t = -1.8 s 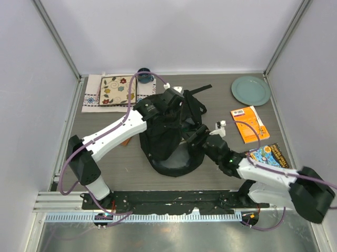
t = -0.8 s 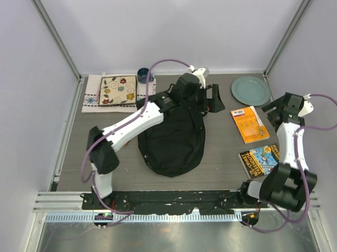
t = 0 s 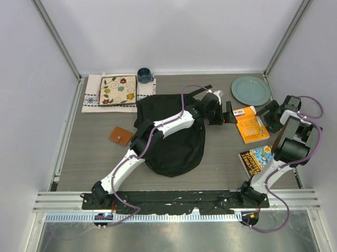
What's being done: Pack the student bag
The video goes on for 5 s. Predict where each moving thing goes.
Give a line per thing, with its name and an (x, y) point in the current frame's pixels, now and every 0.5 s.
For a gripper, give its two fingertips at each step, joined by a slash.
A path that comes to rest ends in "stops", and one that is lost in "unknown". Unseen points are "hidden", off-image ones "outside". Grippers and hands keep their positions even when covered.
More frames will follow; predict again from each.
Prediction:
orange book: (250, 124) (238, 122) (236, 122) (236, 123) (236, 120) (235, 107) (228, 107) (219, 116) (213, 121) (209, 126) (178, 123)
robot's left gripper: (223, 124)/(237, 122) (225, 126)/(238, 123) (223, 125)/(234, 121) (223, 124)/(232, 121) (219, 126)/(233, 123) (196, 105)/(211, 104) (152, 119)/(166, 117) (163, 125)/(178, 124) (187, 118)/(199, 119) (201, 114)/(205, 114) (170, 116)/(172, 116)
robot's right gripper: (256, 116)/(266, 128) (242, 117)/(251, 126) (244, 122)/(247, 126) (239, 121)/(241, 123) (247, 116)/(248, 117) (247, 104)/(248, 104) (234, 111)/(235, 112) (225, 120)/(226, 120) (221, 124)/(221, 124) (215, 128)/(216, 128) (222, 124)/(231, 130)

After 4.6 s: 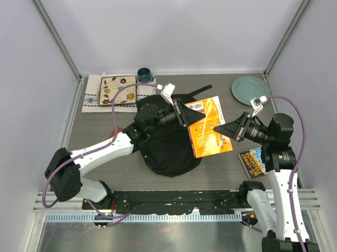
orange book: (208, 127) (173, 123) (176, 116) (179, 113) (180, 115) (201, 117) (224, 120) (232, 123) (236, 126) (236, 136) (214, 152)
robot's left gripper: (202, 114)/(204, 114) (165, 113)/(167, 112) (168, 107)/(169, 106) (171, 104)/(172, 103) (172, 107)/(172, 106) (167, 118)/(172, 114) (180, 141)/(196, 146) (185, 156)/(197, 165) (187, 155)/(189, 157) (183, 147)/(183, 147) (181, 120)/(181, 120)
robot's right gripper: (215, 128)/(216, 128) (220, 127)/(229, 133) (215, 127)/(218, 135) (192, 135)/(195, 142) (189, 125)/(190, 129) (191, 128)/(191, 129) (225, 128)/(227, 129) (241, 132)/(243, 134) (243, 134)/(245, 136) (240, 142)/(242, 144) (224, 158)/(225, 160)

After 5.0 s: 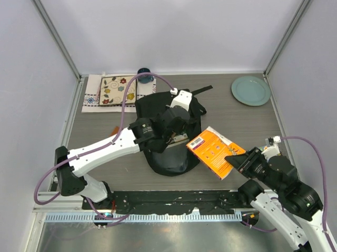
orange book: (216, 152) (196, 154) (183, 141) hidden hidden hidden hidden hidden hidden hidden hidden
black and blue illustrated book: (264, 161) (264, 161) (264, 161) (264, 161) (264, 161) (264, 161) (264, 161) (264, 161) (259, 155) (250, 146) (246, 143)
robot's left gripper: (181, 120)/(181, 120) (185, 122)/(185, 122) (188, 123)/(188, 123) (187, 124)/(188, 124) (182, 124)/(182, 125) (185, 131)/(188, 132) (182, 131)/(200, 138) (190, 127)/(208, 135) (216, 123)/(231, 131) (226, 133)/(239, 139) (231, 140)/(238, 141)
robot's right gripper: (226, 158)/(228, 159) (206, 157)/(208, 158) (190, 141)/(191, 142) (176, 130)/(180, 133) (180, 133)/(191, 141) (213, 136)/(225, 146) (260, 135)/(271, 151) (271, 157)/(277, 175) (264, 152)/(270, 168) (253, 140)/(261, 155) (249, 138)/(257, 151)

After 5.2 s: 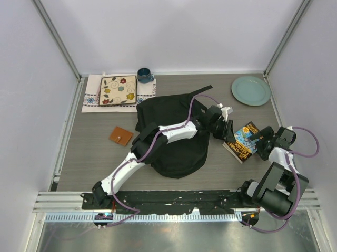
black and blue illustrated book: (245, 142) (244, 142) (231, 114) (210, 113) (203, 114) (203, 116) (201, 122) (196, 127) (192, 131) (183, 132) (163, 129)
robot's left gripper: (231, 141)/(236, 142) (234, 142)/(235, 142) (225, 120)/(226, 120) (201, 118)/(202, 119) (191, 121)/(192, 121) (194, 127)/(195, 127) (162, 122)/(178, 122) (176, 117)/(192, 118) (183, 111)/(194, 113) (178, 119)/(180, 119) (154, 117)/(156, 116)
robot's right gripper: (249, 138)/(257, 151) (246, 140)/(253, 153) (245, 123)/(250, 138) (231, 113)/(235, 122) (218, 119)/(221, 126) (204, 120)/(205, 123) (204, 124)/(204, 125) (199, 130)/(199, 131) (196, 133)/(195, 133) (194, 126)/(198, 129) (194, 137)/(200, 142)

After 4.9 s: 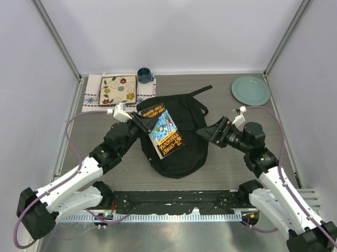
black and blue illustrated book: (162, 131) (166, 123) (165, 126) (175, 127) (215, 125) (232, 125) (238, 127) (244, 130) (242, 132) (228, 141) (205, 151)
robot's left gripper: (155, 119)/(157, 118) (158, 113)/(159, 111) (156, 117)/(157, 116) (153, 125)/(160, 118) (165, 146)/(181, 151) (191, 155)/(206, 169) (191, 155)/(201, 164) (193, 156)/(198, 161) (196, 153)/(196, 153) (185, 135)/(185, 135) (180, 123)/(180, 123)
robot's right gripper: (197, 132)/(204, 136) (181, 140)/(186, 147) (175, 133)/(175, 138) (178, 134)/(178, 136) (221, 129)/(223, 131) (240, 137)/(242, 140) (244, 138)/(246, 140) (245, 138)/(247, 141) (244, 139)/(246, 142) (234, 148)/(236, 150) (214, 157)/(216, 158)

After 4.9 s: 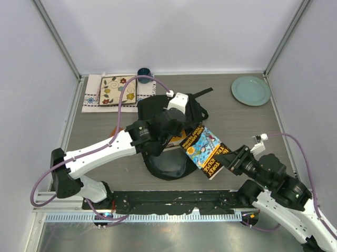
black and blue illustrated book: (206, 151) (195, 145) (185, 139) (176, 131) (174, 129) (175, 129) hidden hidden hidden hidden hidden
robot's left gripper: (180, 123)/(180, 123) (190, 121)/(190, 121) (193, 123)/(193, 123) (193, 125)/(193, 125) (190, 128)/(190, 128) (190, 128)/(190, 128) (189, 129)/(190, 129) (189, 130)/(190, 130) (190, 132)/(190, 132) (192, 134)/(192, 134) (194, 141)/(194, 141)
robot's right gripper: (214, 156)/(216, 158) (197, 161)/(199, 163) (189, 148)/(190, 150) (181, 132)/(182, 134) (185, 134)/(194, 142) (191, 150)/(193, 152) (179, 137)/(186, 141) (206, 146)/(213, 150) (204, 153)/(209, 155) (204, 154)/(204, 154) (209, 151)/(209, 151)

